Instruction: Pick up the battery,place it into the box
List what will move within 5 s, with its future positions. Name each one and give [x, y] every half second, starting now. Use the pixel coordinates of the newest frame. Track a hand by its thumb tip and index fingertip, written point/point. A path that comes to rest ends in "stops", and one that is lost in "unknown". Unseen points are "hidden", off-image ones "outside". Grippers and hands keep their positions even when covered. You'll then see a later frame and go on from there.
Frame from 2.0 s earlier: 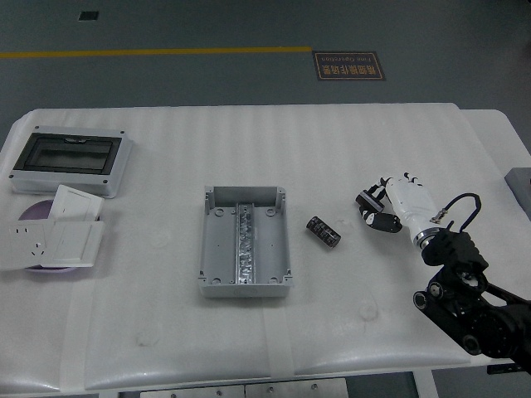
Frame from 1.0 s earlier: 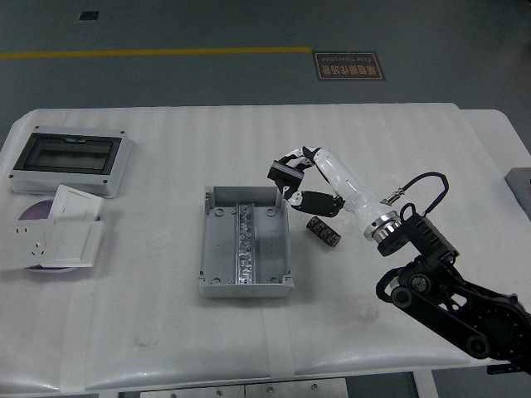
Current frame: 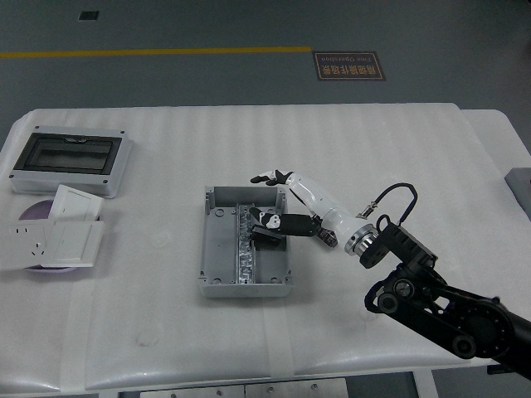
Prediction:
dark cylindrical battery: [267, 235] [268, 231] [268, 231] [269, 235] [269, 235] [270, 235] [269, 235] [269, 235] [270, 235] [271, 241] [274, 253]
dark cylindrical battery: [324, 231] [324, 231] [324, 231] [324, 231] [325, 231] [326, 230] [327, 225] [319, 206] [272, 199] [262, 222] [269, 224]
white and black robot hand: [251, 210]/[251, 181] [313, 220]/[319, 190] [317, 235]/[322, 210] [315, 241]/[322, 219] [317, 241]/[323, 220] [321, 240]/[326, 222] [325, 234]/[328, 216] [319, 211]/[317, 191] [275, 202]/[271, 181] [257, 216]/[260, 187] [299, 194]/[316, 147]

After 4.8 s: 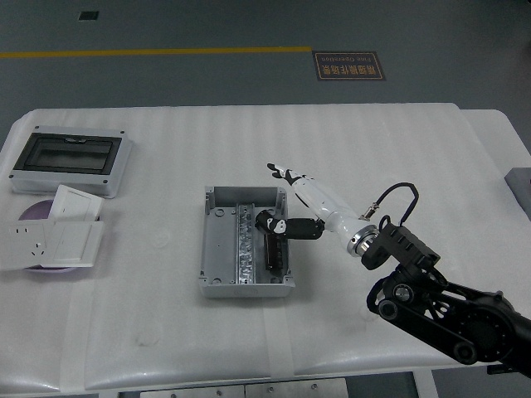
white and black robot hand: [259, 216]/[268, 165] [359, 162]/[387, 119] [407, 150]/[442, 112] [433, 143]/[470, 105] [444, 141]/[481, 104] [450, 142]/[484, 109] [443, 140]/[475, 111] [433, 138]/[460, 107] [431, 136]/[458, 103] [431, 141]/[455, 104] [424, 151]/[447, 117]

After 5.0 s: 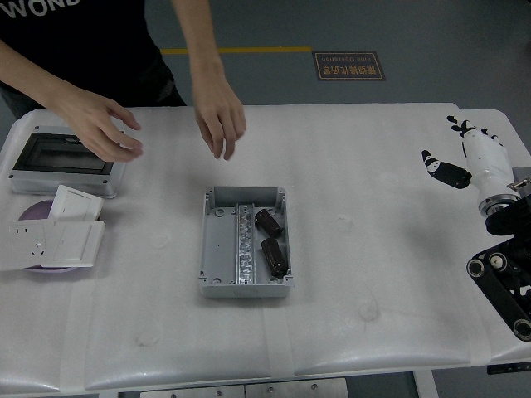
dark cylindrical battery: [275, 257] [276, 258] [268, 242] [329, 238] stops
dark cylindrical battery: [269, 223] [294, 190] [373, 211] [384, 219] [378, 222] [377, 223] [376, 224] [377, 227] [379, 228] [380, 227] [384, 228]
white and black robot hand: [424, 151]/[447, 117] [421, 152]/[446, 119] [429, 150]/[454, 119] [426, 155]/[450, 125] [399, 185]/[420, 155] [368, 217]/[382, 187] [359, 233]/[370, 204] [358, 236]/[369, 212] [362, 233]/[372, 212] [370, 226]/[377, 209] [376, 228]/[378, 214]
human hand on the left: [139, 128]/[141, 147] [267, 239]/[285, 261] [265, 224]/[272, 255] [328, 222]/[342, 251] [85, 69]/[65, 85] outside outside outside outside outside outside
human hand on the right: [211, 149]/[217, 157] [278, 182]/[306, 192] [358, 201]/[387, 218] [371, 206]/[387, 234] [134, 106]/[147, 118] outside outside outside outside outside outside

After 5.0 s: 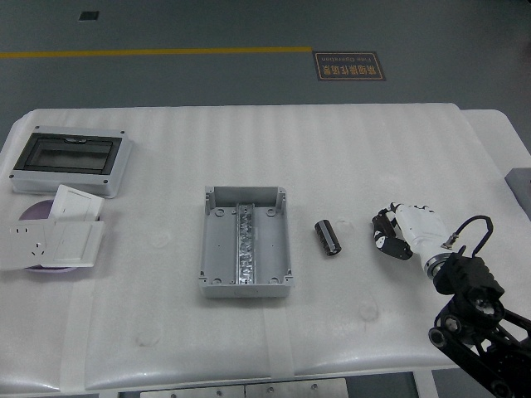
dark cylindrical battery: [384, 228] [383, 226] [306, 229] [251, 237] [278, 260] stops
white and black robot hand: [376, 228]/[378, 214] [375, 227]/[377, 213] [321, 200]/[315, 189] [278, 180]/[269, 169] [294, 197]/[297, 169] [317, 233]/[324, 198] [316, 246]/[326, 212] [322, 251]/[329, 215] [334, 250]/[331, 210] [331, 250]/[312, 216] [329, 250]/[306, 217]

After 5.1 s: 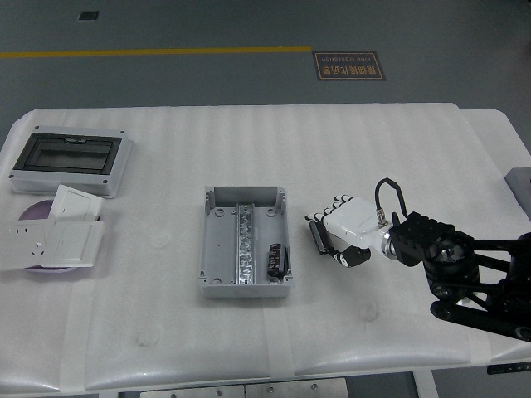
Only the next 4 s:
dark cylindrical battery: [320, 236] [322, 232] [319, 210] [247, 188] [227, 215] stops
white and black robot hand: [329, 250]/[305, 217] [326, 245]/[306, 214] [319, 224]/[304, 198] [257, 181]/[250, 169] [243, 215]/[224, 189] [349, 163]/[360, 118] [415, 147]/[438, 105] [441, 139]/[468, 102] [443, 132]/[470, 95]

